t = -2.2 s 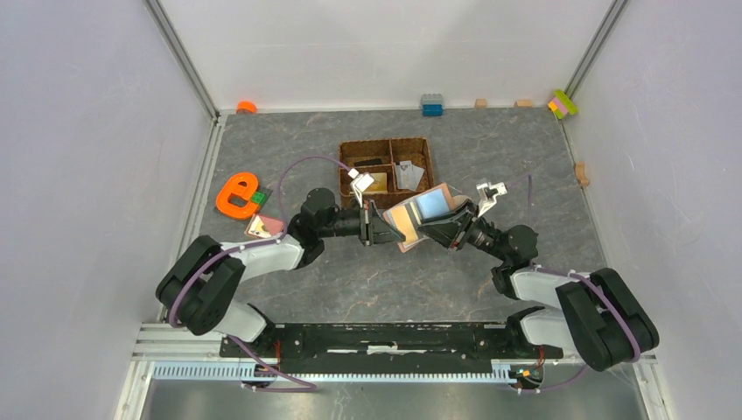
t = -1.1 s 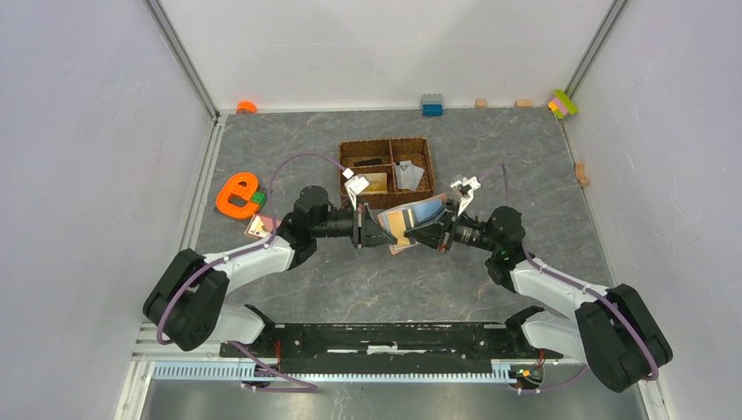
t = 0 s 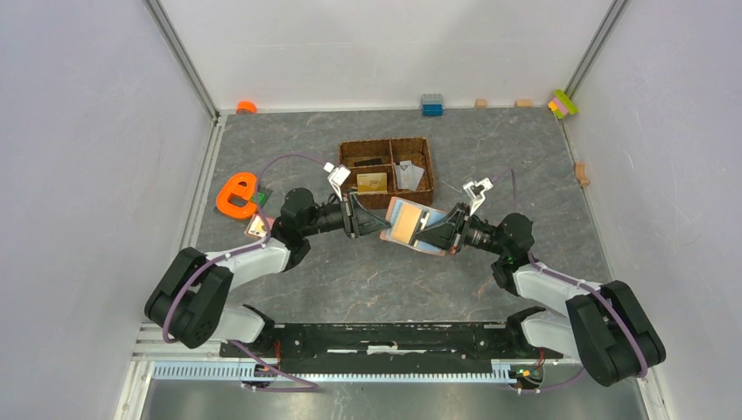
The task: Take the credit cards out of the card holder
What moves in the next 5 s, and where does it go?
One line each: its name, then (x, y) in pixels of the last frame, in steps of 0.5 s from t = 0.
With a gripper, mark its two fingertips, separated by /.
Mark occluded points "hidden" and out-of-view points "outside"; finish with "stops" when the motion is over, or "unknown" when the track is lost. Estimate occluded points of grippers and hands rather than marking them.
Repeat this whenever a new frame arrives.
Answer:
pink card holder with blue sleeves: (415, 226) (415, 229) (398, 217) (382, 206) (343, 193) (309, 192) (288, 194) (283, 196) (283, 196) (283, 196) (309, 200)
gold credit card: (409, 225) (408, 226) (411, 226) (413, 226) (407, 209) (389, 172) hidden hidden (373, 182) stops
robot's left gripper: (388, 222)/(390, 223) (391, 221)/(393, 223) (394, 228)/(394, 228) (370, 215)/(370, 215) (331, 204)/(331, 204) (299, 204)/(299, 204) (281, 209)/(281, 209) (279, 211)/(279, 211) (279, 210)/(279, 210) (279, 210)/(279, 210) (293, 212)/(293, 212)
robot's right gripper: (414, 234)/(414, 234) (414, 235)/(414, 235) (413, 236)/(413, 236) (417, 234)/(417, 234) (414, 219)/(414, 219) (399, 177)/(399, 177) (381, 175)/(381, 175) (369, 177)/(369, 177) (371, 174)/(371, 174) (371, 184)/(374, 172) (364, 175)/(384, 156)

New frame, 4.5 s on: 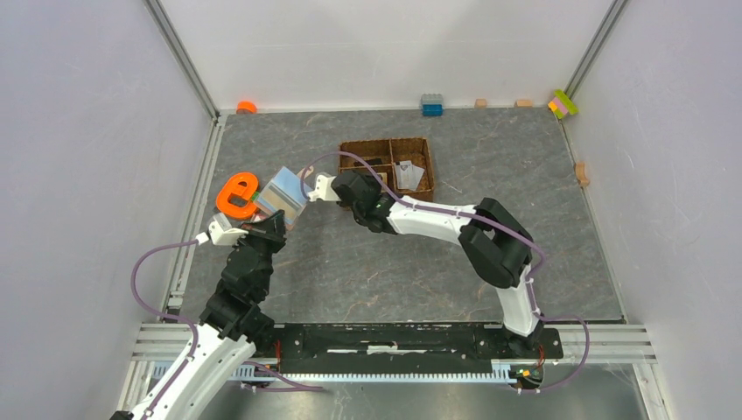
pink card holder with blue sleeves: (283, 196) (311, 200) (337, 209) (353, 207) (361, 176) (384, 193) (397, 218) stops
robot's left gripper: (279, 211)/(279, 211) (294, 212)/(294, 212) (329, 216)/(329, 216) (339, 224)/(339, 224) (345, 189)/(345, 189) (369, 193)/(369, 193) (379, 223)/(379, 223) (387, 222)/(387, 222) stops
robot's right gripper: (371, 184)/(374, 171) (365, 177)/(386, 159) (403, 238)/(424, 224) (391, 231)/(410, 216) (372, 192)/(393, 176) (391, 214)/(410, 198) (394, 233)/(409, 217) (390, 230)/(400, 221) (394, 223)/(398, 219) (403, 222)/(403, 222) (407, 219)/(407, 219)

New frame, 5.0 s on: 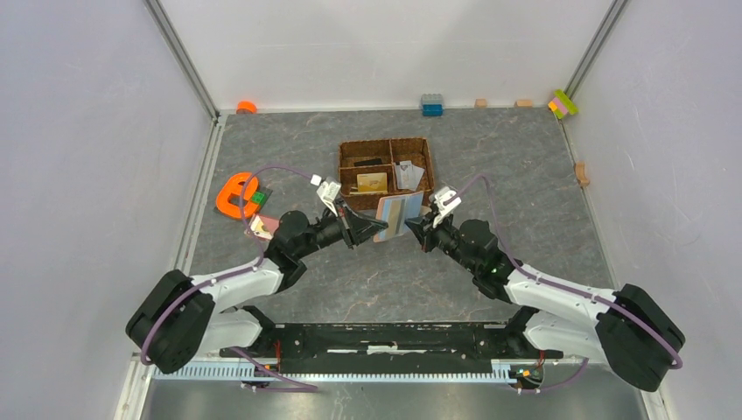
pink card holder with blue sleeves: (399, 216) (399, 224) (402, 221) (403, 220) (404, 231) (404, 234) (403, 234) (405, 233) (405, 225) stops
silver credit card with black stripe: hidden hidden hidden hidden hidden (397, 232) (397, 232) (398, 231) (399, 222) stops
robot's right gripper: (406, 220)/(406, 220) (401, 229)/(401, 229) (401, 228)/(401, 228) (402, 231)/(402, 231) (399, 232)/(399, 232) (394, 225)/(394, 225) (401, 220)/(404, 217) (421, 221)/(440, 213) (409, 227)/(421, 220) (407, 226)/(416, 219) (404, 228)/(409, 222)

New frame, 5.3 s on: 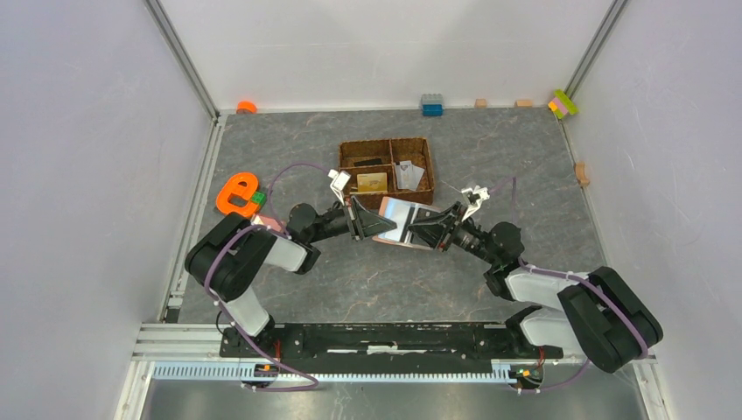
pink card holder with blue sleeves: (407, 223) (404, 228) (401, 233) (399, 236) (397, 235) (395, 234) (391, 233) (384, 231) (363, 223) (348, 223) (343, 224)
silver credit card with black stripe: (402, 222) (399, 227) (397, 232) (394, 236) (392, 235) (391, 234) (394, 234) (399, 232) (399, 193) (400, 171) (402, 163)
robot's left gripper: (397, 225)/(397, 225) (400, 228)/(400, 228) (398, 230)/(399, 231) (393, 230)/(393, 230) (389, 227)/(390, 227) (392, 230)/(393, 231) (390, 230)/(390, 230) (380, 225)/(380, 225) (360, 214)/(360, 214) (341, 216)/(342, 216) (339, 217)/(340, 218)
robot's right gripper: (407, 226)/(410, 223) (407, 226)/(409, 223) (405, 231)/(405, 231) (404, 236)/(404, 236) (401, 240)/(402, 235) (393, 245)/(393, 244) (395, 243)/(395, 243) (402, 239)/(402, 239) (407, 206)/(407, 206) (402, 174)/(402, 174) (407, 170)/(407, 170)

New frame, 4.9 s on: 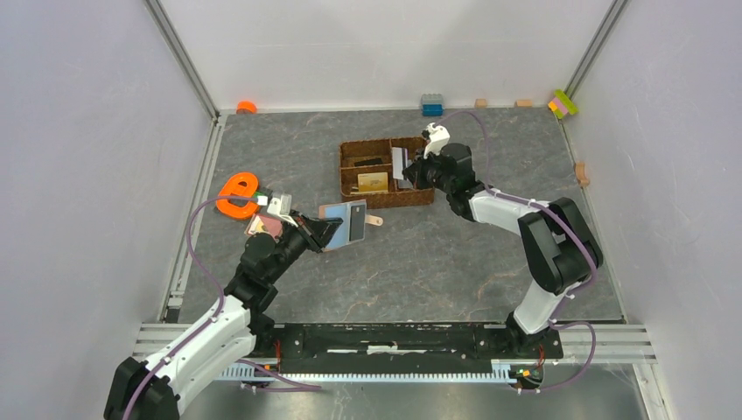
pink card holder with blue sleeves: (343, 224) (343, 225) (343, 226) (344, 227) (345, 227) (347, 227) (358, 227) (374, 229) (380, 233) (384, 237) (387, 237)
robot's left gripper: (339, 217)/(340, 217) (339, 218)/(340, 218) (340, 218)/(340, 218) (340, 219)/(340, 219) (340, 219)/(341, 219) (343, 220)/(343, 220) (355, 223)/(355, 223) (369, 221)/(369, 221) (377, 227)/(377, 227) (377, 232)/(377, 232) (371, 227)/(372, 229)
robot's right gripper: (407, 170)/(407, 170) (413, 167)/(413, 167) (420, 168)/(420, 168) (404, 182)/(404, 182) (406, 177)/(406, 177) (407, 176)/(416, 173) (404, 217)/(424, 201) (405, 234)/(421, 215) (405, 243)/(415, 220) (405, 248)/(407, 228) (404, 245)/(404, 243)

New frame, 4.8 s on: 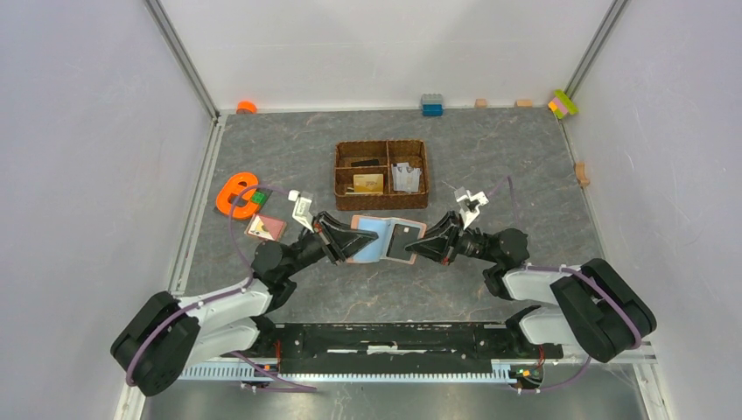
pink card holder with blue sleeves: (386, 239) (388, 231) (392, 228) (394, 229) (393, 228) (392, 228) (392, 229) (394, 228) (397, 228) (400, 230) (399, 238)
robot's left gripper: (377, 232)/(377, 232) (338, 214)/(349, 217) (368, 235)/(374, 240) (389, 236)/(395, 242) (396, 235)/(402, 241) (391, 227)/(399, 234) (396, 231)/(401, 236) (400, 233)/(401, 234) (402, 234)/(403, 236) (408, 234)/(409, 236) (408, 242)/(408, 243)

